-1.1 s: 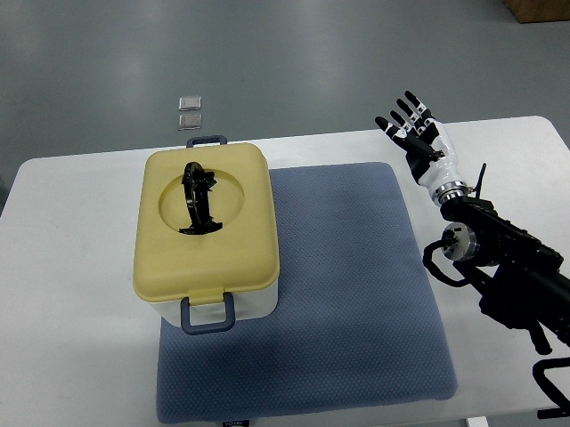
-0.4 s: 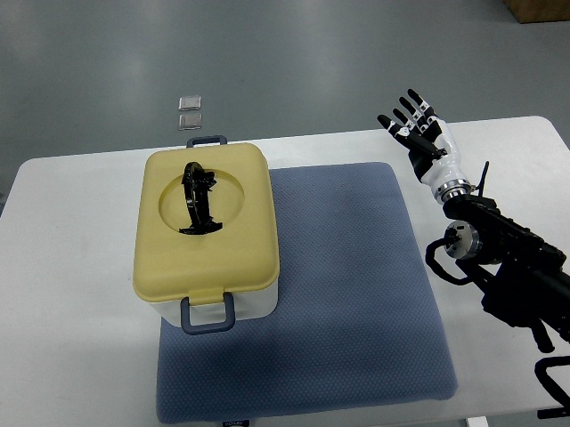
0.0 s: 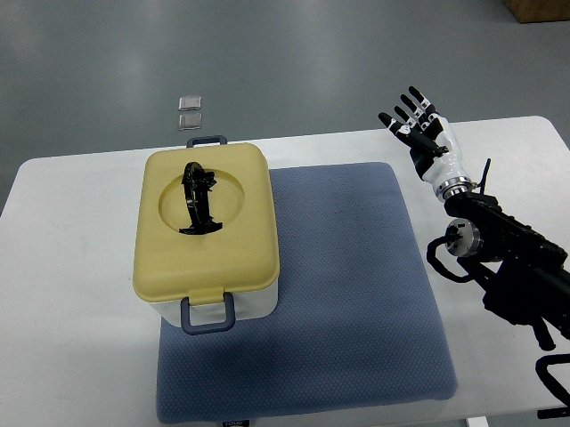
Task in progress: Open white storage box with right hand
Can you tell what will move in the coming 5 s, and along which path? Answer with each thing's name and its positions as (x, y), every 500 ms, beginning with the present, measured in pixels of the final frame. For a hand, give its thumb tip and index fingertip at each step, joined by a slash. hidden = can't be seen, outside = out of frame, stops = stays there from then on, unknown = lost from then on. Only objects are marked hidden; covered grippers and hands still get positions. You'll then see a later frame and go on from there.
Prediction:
yellow lid with black handle: (206, 220) (206, 220) (206, 220) (206, 220) (206, 220) (206, 220) (206, 220) (208, 221) (210, 218) (230, 187) (276, 142)
white and black robot hand: (380, 115)/(411, 88) (372, 76)/(403, 30) (318, 98)/(294, 14) (274, 154)/(210, 107) (243, 194)/(159, 175) (231, 201)/(165, 195) (220, 202)/(177, 205) (214, 196)/(190, 204) (212, 192)/(188, 200) (228, 158)/(202, 165) (277, 108)/(251, 109)

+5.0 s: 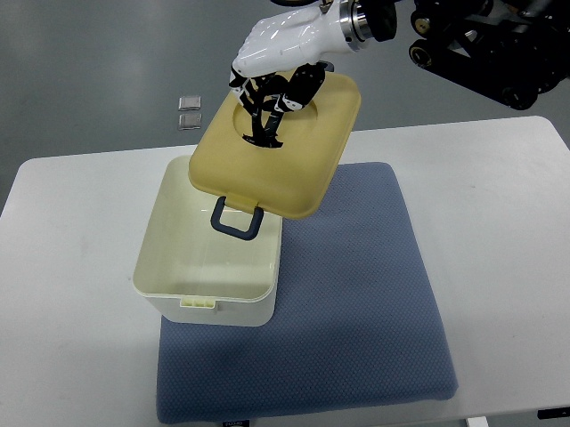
yellow lid with black handle: (276, 142) (337, 109) (372, 125) (379, 150) (364, 192) (353, 216) (348, 224) stops
white and black robot hand: (277, 108)/(251, 109) (345, 75)/(324, 77) (379, 95)/(359, 93) (386, 121)/(367, 120) (370, 163)/(351, 165) (356, 189)/(337, 191) (353, 208)/(327, 202) (360, 211)/(312, 177) (369, 155)/(356, 119) (379, 98)/(399, 61) (387, 72)/(427, 35)

